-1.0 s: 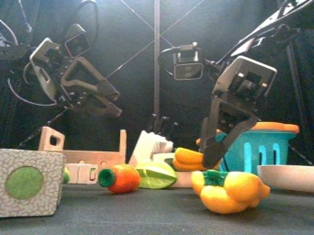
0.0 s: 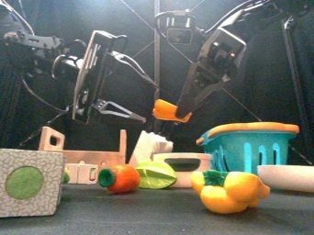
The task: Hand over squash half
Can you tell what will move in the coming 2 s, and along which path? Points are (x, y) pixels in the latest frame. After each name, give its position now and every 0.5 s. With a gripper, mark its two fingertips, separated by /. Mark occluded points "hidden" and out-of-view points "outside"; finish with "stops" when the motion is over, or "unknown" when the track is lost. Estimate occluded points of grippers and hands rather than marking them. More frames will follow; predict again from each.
orange squash half: (169, 111) (166, 108) (164, 108) (164, 111) (162, 113)
left gripper: (158, 88)/(146, 121) (166, 90)/(154, 120) (169, 94)/(157, 119) (167, 102)/(156, 118) (165, 105)/(153, 120)
right gripper: (180, 118)/(183, 116) (175, 115)/(179, 113) (173, 114)/(177, 112) (174, 114)/(177, 113) (175, 115)/(178, 114)

